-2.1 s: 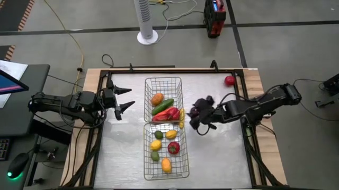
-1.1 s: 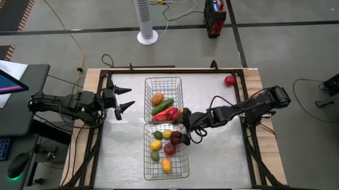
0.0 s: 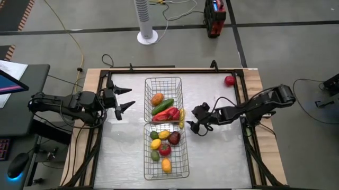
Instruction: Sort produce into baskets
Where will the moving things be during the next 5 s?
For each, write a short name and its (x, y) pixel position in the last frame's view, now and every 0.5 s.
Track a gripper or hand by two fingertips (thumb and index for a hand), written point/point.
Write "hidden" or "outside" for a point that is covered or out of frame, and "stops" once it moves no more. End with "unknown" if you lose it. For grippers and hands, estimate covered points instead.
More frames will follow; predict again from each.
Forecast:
yellow corn cob: (182, 118) (183, 117) (187, 113) (187, 112) (187, 111) (188, 105) (179, 105) (164, 114) (161, 119) stops
robot's right gripper: (186, 121)/(191, 112) (179, 122)/(184, 112) (187, 118)/(193, 109) (187, 119)/(191, 111) (190, 114)/(192, 110) (196, 107)/(199, 104) (182, 109)/(186, 103) (185, 101)/(191, 94) (211, 85)/(219, 81) (221, 83)/(229, 78) (223, 81)/(232, 74)

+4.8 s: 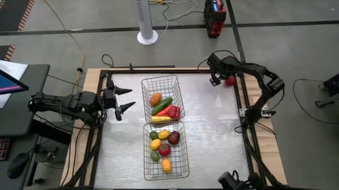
red pomegranate: (229, 81) (229, 82) (226, 88) (211, 100) (190, 123) (182, 144) (174, 165) (175, 166) stops
robot's right gripper: (220, 82)/(230, 75) (224, 86)/(233, 79) (225, 90)/(231, 83) (205, 103)/(211, 95) (185, 127)/(189, 118) (176, 145)/(178, 131) (183, 138)/(187, 123) (191, 143)/(193, 130) (200, 128)/(203, 116) (207, 109)/(211, 98) (213, 108)/(217, 97)

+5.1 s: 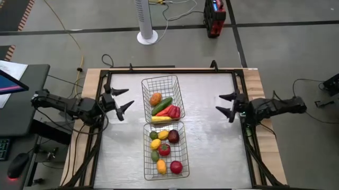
robot's left gripper: (129, 90)/(134, 100) (123, 88)/(128, 97) (119, 89)/(124, 98) (121, 91)/(126, 100) (127, 96)/(132, 106) stops
robot's right gripper: (216, 107)/(219, 96) (217, 102)/(221, 92) (217, 99)/(222, 89) stops

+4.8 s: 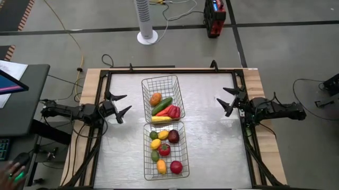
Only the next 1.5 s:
human hand: (2, 168)/(12, 161) (3, 168)/(14, 160) (5, 168)/(16, 158) (6, 168)/(17, 157)

